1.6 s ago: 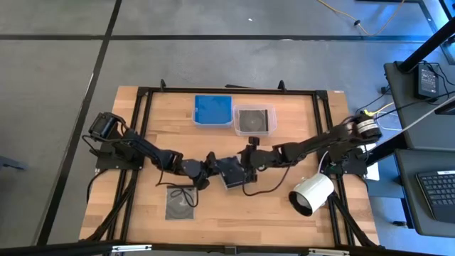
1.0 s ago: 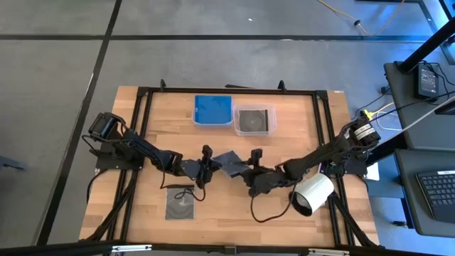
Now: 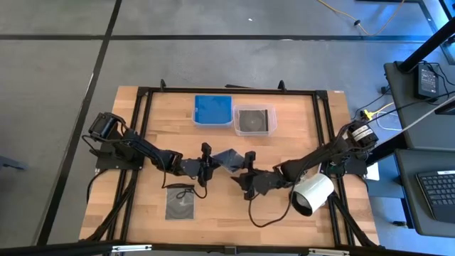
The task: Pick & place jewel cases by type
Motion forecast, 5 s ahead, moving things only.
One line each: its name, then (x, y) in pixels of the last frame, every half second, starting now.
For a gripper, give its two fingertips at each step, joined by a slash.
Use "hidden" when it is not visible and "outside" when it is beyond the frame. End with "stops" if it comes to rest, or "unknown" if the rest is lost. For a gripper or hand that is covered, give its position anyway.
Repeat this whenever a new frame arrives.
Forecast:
black-backed jewel case: (230, 161) (229, 160) (229, 159) (230, 161) (231, 162) (234, 163) (240, 166) (245, 163) (248, 157) (245, 161) (244, 160)
robot's left gripper: (222, 162)/(222, 163) (223, 162)/(222, 163) (223, 162)/(222, 163) (223, 163)/(222, 165) (223, 165)/(222, 167) (222, 167)/(221, 170) (219, 155)/(220, 157) (223, 153)/(223, 153) (224, 152)/(223, 153) (224, 145)/(224, 147) (223, 153)/(222, 157)
robot's right gripper: (231, 177)/(231, 167) (229, 176)/(229, 168) (229, 172)/(229, 170) (230, 172)/(230, 170) (231, 172)/(231, 170) (233, 172)/(233, 170) (238, 181)/(238, 179) (243, 183)/(243, 182) (244, 176)/(244, 176) (245, 182)/(245, 181) (240, 181)/(239, 180)

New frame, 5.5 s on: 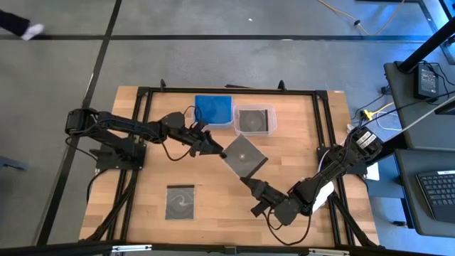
black-backed jewel case: (244, 157) (243, 157) (238, 157) (232, 161) (230, 164) (230, 165) (231, 165) (228, 166) (226, 168) (218, 168) (220, 164)
robot's right gripper: (241, 178)/(240, 178) (242, 177)/(241, 176) (236, 183)/(236, 183) (233, 182)/(232, 181) (232, 188)/(231, 188) (232, 187)/(232, 187) (233, 188)/(232, 184) (232, 190)/(233, 181) (233, 191)/(233, 181) (239, 174)/(246, 162) (243, 183)/(249, 168)

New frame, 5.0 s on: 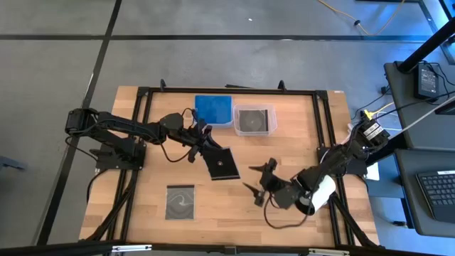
black-backed jewel case: (220, 164) (226, 151) (228, 148) (229, 144) (231, 141) (232, 141) (231, 141) (229, 139) (234, 131) (246, 122) (257, 114)
robot's left gripper: (223, 151)/(223, 151) (224, 139)/(224, 140) (222, 134)/(222, 135) (221, 132)/(221, 133) (221, 132)/(221, 133) (222, 132)/(221, 133) (221, 135)/(219, 139) (219, 130)/(214, 137) (212, 119)/(208, 125) (210, 124)/(208, 131) (212, 137)/(210, 144)
robot's right gripper: (243, 183)/(249, 168) (242, 169)/(250, 155) (237, 165)/(240, 152) (241, 154)/(243, 141) (239, 154)/(241, 143) (240, 150)/(240, 148) (240, 149)/(240, 147) (240, 147)/(241, 145) (242, 142)/(242, 140) (253, 129)/(254, 127) (271, 121)/(272, 120)

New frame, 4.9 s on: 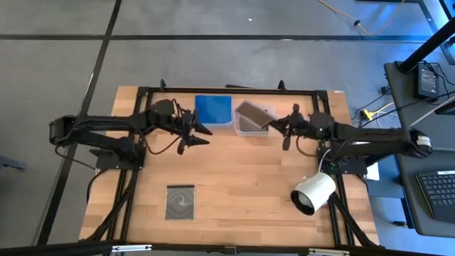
black-backed jewel case: (255, 114) (258, 113) (257, 112) (255, 116) (256, 114) (259, 124) (260, 126) (260, 126) (259, 121) (258, 113) (258, 113)
clear plastic bin: (255, 120) (255, 120) (255, 120) (255, 120) (256, 120) (260, 124) (262, 125) (262, 124) (260, 120) (259, 113) (259, 112)
robot's left gripper: (212, 135)/(210, 142) (212, 151)/(209, 158) (215, 163)/(211, 170) (214, 172)/(209, 179) (214, 174)/(209, 181) (214, 174)/(209, 181) (214, 174)/(209, 181) (213, 174)/(208, 181) (213, 174)/(208, 181) (212, 174)/(207, 181) (201, 184)/(199, 191)
robot's right gripper: (268, 124)/(268, 122) (274, 118)/(274, 116) (271, 115)/(271, 114) (268, 117)/(268, 116) (270, 116)/(270, 114) (270, 115)/(271, 110) (267, 122)/(267, 116) (268, 154)/(267, 147) (254, 143)/(254, 136) (247, 140)/(247, 134) (231, 159)/(230, 151)

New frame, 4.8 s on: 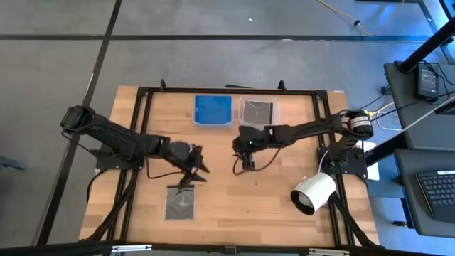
gray jewel case with black spine: (180, 202) (180, 202) (180, 202) (181, 201) (183, 199) (185, 196) (191, 190) stops
robot's left gripper: (209, 173)/(207, 180) (189, 192)/(189, 200) (175, 195)/(177, 202) (180, 187)/(182, 195) (182, 185)/(182, 193) (187, 178)/(188, 186) (206, 166)/(206, 173) (192, 177)/(193, 184) (169, 203)/(173, 209) (169, 201)/(173, 208) (175, 195)/(178, 201)
robot's right gripper: (234, 154)/(233, 147) (229, 158)/(229, 151) (229, 154)/(229, 147) (229, 154)/(229, 147) (229, 154)/(229, 147) (229, 154)/(229, 147) (231, 159)/(231, 151) (222, 170)/(220, 163) (220, 169)/(218, 161) stops

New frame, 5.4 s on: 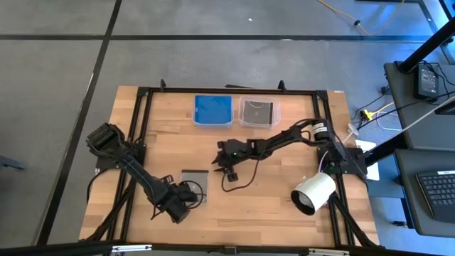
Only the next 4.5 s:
gray jewel case with black spine: (194, 186) (197, 184) (199, 181) (201, 179) (201, 177) (202, 171) (202, 169) (204, 170) stops
robot's left gripper: (178, 190)/(181, 198) (182, 184)/(185, 191) (185, 180)/(186, 188) (187, 178)/(189, 185) (187, 175)/(189, 183) (189, 175)/(191, 183) (188, 160)/(191, 167) (187, 162)/(190, 169) (188, 171)/(191, 178) (189, 171)/(191, 178)
robot's right gripper: (214, 171)/(212, 164) (214, 176)/(211, 169) (222, 182)/(219, 175) (225, 186)/(223, 179) (227, 189)/(225, 182) (227, 189)/(226, 182) (229, 191)/(227, 184) (227, 188)/(227, 181) (230, 186)/(229, 179) (228, 184)/(229, 177)

